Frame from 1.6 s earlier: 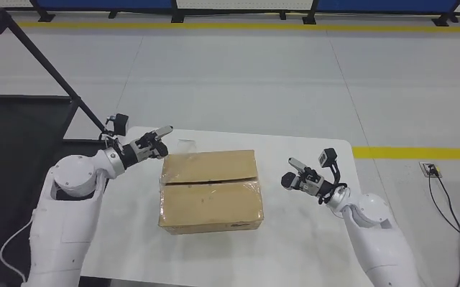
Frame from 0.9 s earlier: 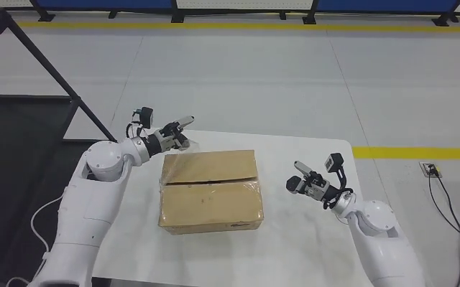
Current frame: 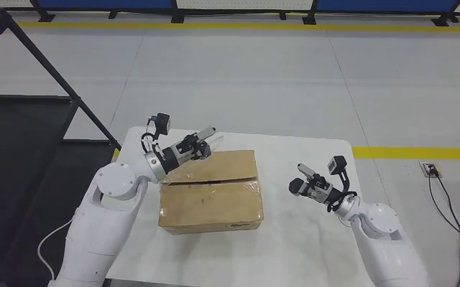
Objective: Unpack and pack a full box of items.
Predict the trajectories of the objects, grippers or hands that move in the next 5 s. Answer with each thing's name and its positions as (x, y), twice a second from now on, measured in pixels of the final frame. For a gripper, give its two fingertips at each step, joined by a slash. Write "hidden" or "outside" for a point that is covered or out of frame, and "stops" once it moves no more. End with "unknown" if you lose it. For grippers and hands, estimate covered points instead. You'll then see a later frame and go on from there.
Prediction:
clear tape strip: (190, 156) (188, 158) (185, 161) (183, 162) (181, 161) (183, 162) (187, 166) (194, 172) (200, 176) (200, 177) (201, 179)
robot's left gripper: (207, 147)/(214, 128) (213, 151)/(221, 134) (196, 156)/(194, 139) (143, 139)/(133, 117) (177, 151)/(184, 130) (195, 151)/(204, 128) (210, 155)/(222, 135) (222, 158)/(239, 142) (229, 162)/(245, 143) (231, 161)/(240, 134) (231, 176)/(244, 148)
robot's right gripper: (300, 164)/(291, 184) (302, 165)/(292, 185) (300, 163)/(290, 183) (300, 161)/(290, 181) (303, 164)/(292, 184) (303, 165)/(292, 185) (304, 166)/(293, 186) (307, 166)/(295, 187) stops

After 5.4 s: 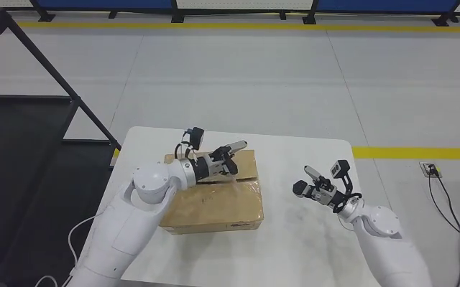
robot's left gripper: (234, 167)/(246, 141) (235, 162)/(247, 135) (236, 151)/(244, 125) (179, 131)/(161, 113) (118, 167)/(92, 150) (131, 173)/(106, 155) (124, 176)/(98, 159) (124, 175)/(97, 158) (124, 178)/(98, 161) (126, 179)/(100, 162) (130, 182)/(107, 164)
robot's right gripper: (307, 166)/(295, 186) (308, 168)/(295, 188) (306, 168)/(294, 188) (295, 169)/(286, 178) (274, 177)/(268, 179) (199, 224)/(215, 201) (177, 209)/(209, 186) (196, 188)/(231, 175) (207, 171)/(239, 169) (214, 164)/(241, 167) (230, 161)/(257, 161)

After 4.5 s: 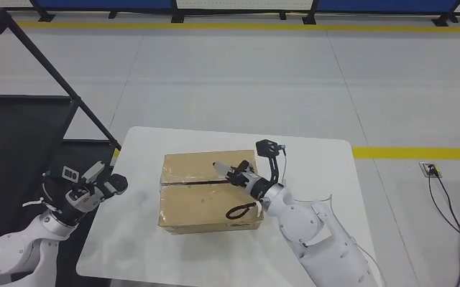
clear tape strip: (206, 182) (207, 182) (207, 182) (206, 182) (204, 182) (199, 183) (193, 185) (189, 187) stops
robot's left gripper: (126, 179)/(100, 162) (130, 182)/(107, 164) (131, 179)/(109, 161) (135, 177)/(115, 158) (135, 176)/(115, 157) (135, 177)/(115, 157) (136, 178)/(115, 159) (143, 181)/(124, 163) (163, 175)/(152, 156) (167, 177)/(158, 157) (168, 180)/(159, 161)
robot's right gripper: (214, 164)/(241, 167) (230, 161)/(257, 161) (246, 167)/(273, 163) (233, 187)/(259, 166) (235, 176)/(236, 176) (221, 183)/(221, 183) (210, 192)/(211, 192) (206, 201)/(206, 201) (205, 196)/(205, 196) (201, 195)/(201, 195) (193, 194)/(193, 194)

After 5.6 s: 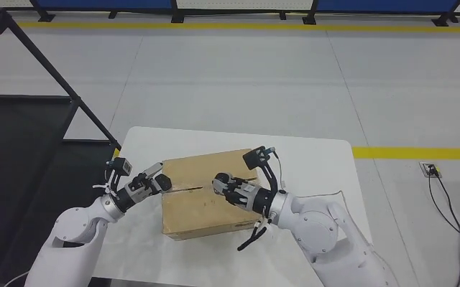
clear tape strip: (196, 188) (193, 193) (187, 198) (191, 196) (195, 194) (196, 193) (185, 198) (173, 204) (165, 209) (162, 209) (160, 207)
robot's left gripper: (169, 181)/(161, 163) (172, 186)/(164, 171) (172, 188)/(164, 174) (172, 189)/(163, 177) (169, 186)/(156, 175) (163, 188)/(146, 180) (161, 194)/(147, 185) (160, 196)/(146, 187) (160, 195)/(144, 186) (158, 195)/(141, 186) (162, 197)/(146, 189)
robot's right gripper: (212, 181)/(213, 181) (204, 191)/(204, 191) (196, 199)/(196, 199) (215, 187)/(215, 187) (223, 179)/(223, 179) (211, 185)/(211, 185) (191, 199)/(191, 199) (170, 218)/(171, 217) (155, 227)/(156, 226) (154, 225)/(154, 225) (144, 222)/(144, 221)

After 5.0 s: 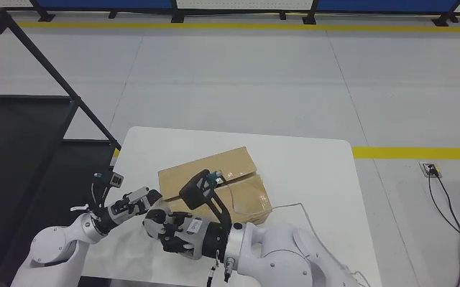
clear tape strip: (160, 207) (165, 200) (185, 196) (198, 192) (204, 190) (207, 189) (208, 189) (210, 189) stops
robot's left gripper: (162, 197)/(146, 189) (167, 196)/(152, 186) (167, 195)/(153, 185) (168, 194)/(155, 183) (168, 192)/(154, 182) (166, 191)/(152, 180) (167, 191)/(153, 180) (166, 191)/(152, 180) (167, 191)/(151, 180) (178, 193)/(168, 180) (178, 193)/(170, 180)
robot's right gripper: (144, 222)/(144, 221) (159, 195)/(159, 195) (196, 180)/(196, 180) (220, 171)/(220, 171) (237, 167)/(237, 167) (238, 172)/(238, 172) (241, 172)/(241, 172) (245, 172)/(245, 172) (246, 171)/(246, 172) (245, 173)/(245, 173) (240, 164)/(254, 178)

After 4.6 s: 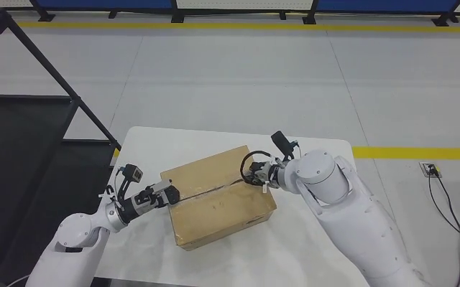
brown cardboard box: (217, 197) (217, 197) (218, 197) (218, 197) (218, 197) (218, 197) (218, 197) (218, 197) (214, 199) (207, 202) (207, 202)
clear tape strip: (212, 189) (213, 189) (213, 189) (213, 189) (213, 189) (213, 189) (213, 189) (213, 189) (210, 191) (203, 195) (203, 195)
robot's left gripper: (178, 193)/(170, 180) (178, 194)/(170, 181) (178, 194)/(170, 181) (175, 191)/(163, 179) (160, 182)/(140, 171) (151, 178)/(128, 166) (147, 179)/(123, 168) (143, 180)/(118, 169) stops
robot's right gripper: (245, 172)/(246, 173) (240, 164)/(254, 178) (245, 141)/(266, 168) (226, 156)/(241, 173) (235, 172)/(235, 172) (248, 171)/(249, 171) (236, 174)/(236, 174) (215, 181)/(216, 181) (189, 192)/(189, 192) (180, 199)/(181, 199) (207, 184)/(207, 184)

